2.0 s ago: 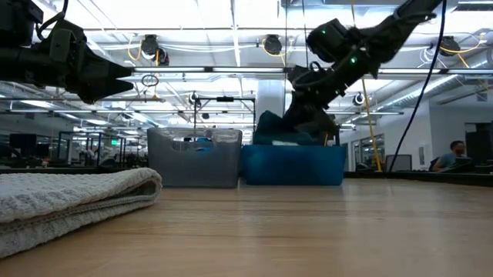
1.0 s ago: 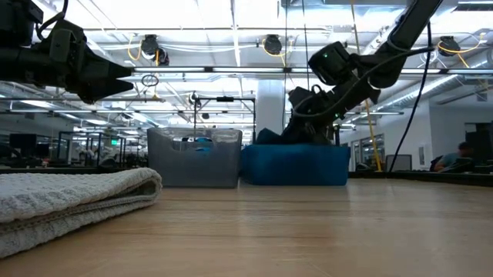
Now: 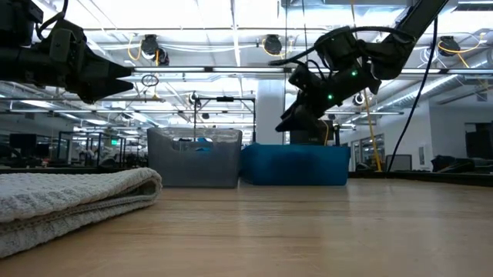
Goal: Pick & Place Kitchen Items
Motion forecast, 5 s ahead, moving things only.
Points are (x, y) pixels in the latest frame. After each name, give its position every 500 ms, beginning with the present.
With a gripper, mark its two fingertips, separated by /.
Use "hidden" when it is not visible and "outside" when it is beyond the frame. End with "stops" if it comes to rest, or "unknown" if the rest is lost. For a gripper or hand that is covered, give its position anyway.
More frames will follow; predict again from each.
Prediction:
robot's right gripper: (282, 124)/(287, 115) (273, 119)/(277, 115) (292, 86)/(292, 88) (337, 68)/(335, 72) (359, 55)/(359, 59) (370, 46)/(371, 51) (378, 37)/(377, 45) (377, 38)/(377, 46) (374, 49)/(374, 55) (372, 59)/(373, 64) (372, 77)/(371, 78)

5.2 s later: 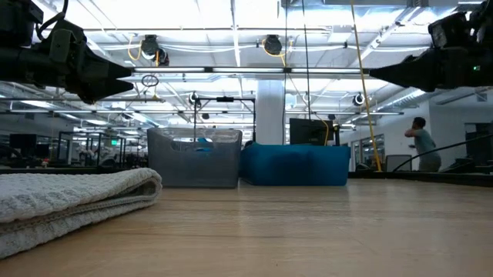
beige waffle towel: (68, 203) (68, 203) (68, 203) (68, 203) (68, 203) (68, 203) (68, 203) (68, 203) (68, 203) (69, 203) (141, 173)
robot's left gripper: (134, 86)/(132, 72) (134, 86)/(132, 72) (135, 73)/(132, 57) (135, 65)/(130, 42) (135, 67)/(131, 41) (136, 54)/(119, 17) (155, 79)/(137, 39) (110, 169)/(81, 136) (65, 205)/(20, 172) (66, 201)/(59, 198) (152, 138)/(152, 138)
robot's right gripper: (375, 78)/(371, 79) (372, 88)/(372, 87) stops

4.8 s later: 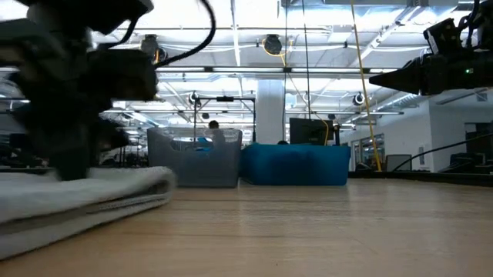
beige waffle towel: (75, 204) (240, 126) (302, 78) (310, 110) (321, 122) (318, 123) (315, 124) (314, 124) (313, 120) (312, 114) (311, 108)
robot's left gripper: (90, 189)/(89, 188) (217, 57)/(217, 57) (269, 29)/(269, 29) (296, 50)/(296, 50) (298, 58)/(298, 58) (295, 64)/(296, 64) (293, 67)/(293, 67) (293, 67)/(293, 67) (294, 65)/(297, 61) (286, 8)/outside outside
robot's right gripper: (371, 86)/(372, 85) (371, 86)/(372, 85) (371, 83)/(372, 82) (371, 68)/(372, 74) (375, 34)/(374, 49) (335, 27)/(333, 44) (313, 34)/(305, 53) (306, 76)/(298, 89) (307, 77)/(306, 77) (316, 57)/(316, 57) (314, 66)/(314, 66)

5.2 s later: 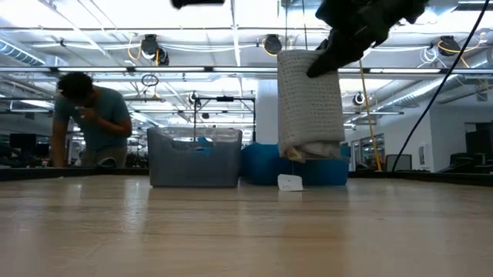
beige waffle towel: (310, 105) (299, 118) (293, 123) (292, 121) (289, 118) (287, 117) (286, 118) (284, 121) (285, 125) (285, 133) (285, 140)
robot's left gripper: (226, 0)/outside (219, 11)/outside stops
robot's right gripper: (308, 70)/(308, 70) (295, 95)/(295, 95) (289, 103)/(289, 103) (287, 101)/(287, 101) (287, 101)/(287, 100) (286, 100)/(286, 100) (287, 100)/(287, 100) (285, 102)/(285, 102) (289, 109)/(289, 109) (287, 127)/(287, 127) (284, 137)/(284, 137)

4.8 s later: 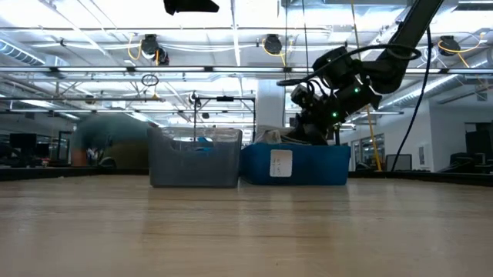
robot's right gripper: (285, 138)/(285, 138) (281, 132)/(281, 130) (277, 123)/(281, 116) (274, 106)/(280, 103) (283, 77)/(287, 76) (318, 16)/(315, 24) outside outside outside outside outside

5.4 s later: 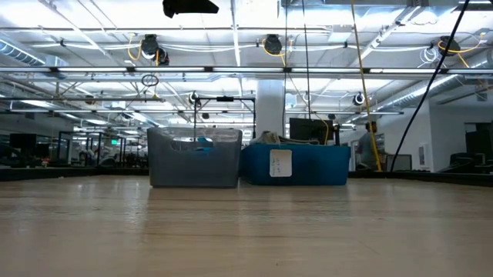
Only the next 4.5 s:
white bottle with blue label: hidden hidden hidden (403, 37) (368, 33) (332, 29) (317, 23) (307, 18) stops
robot's left gripper: (219, 10)/outside outside outside (339, 5)/outside (336, 27)/outside (337, 11)/outside outside outside (305, 12)/(307, 5) (309, 5)/outside
robot's right gripper: outside outside outside outside outside outside outside (351, 9)/(345, 24) (325, 24)/(317, 44) (306, 25)/(300, 42)

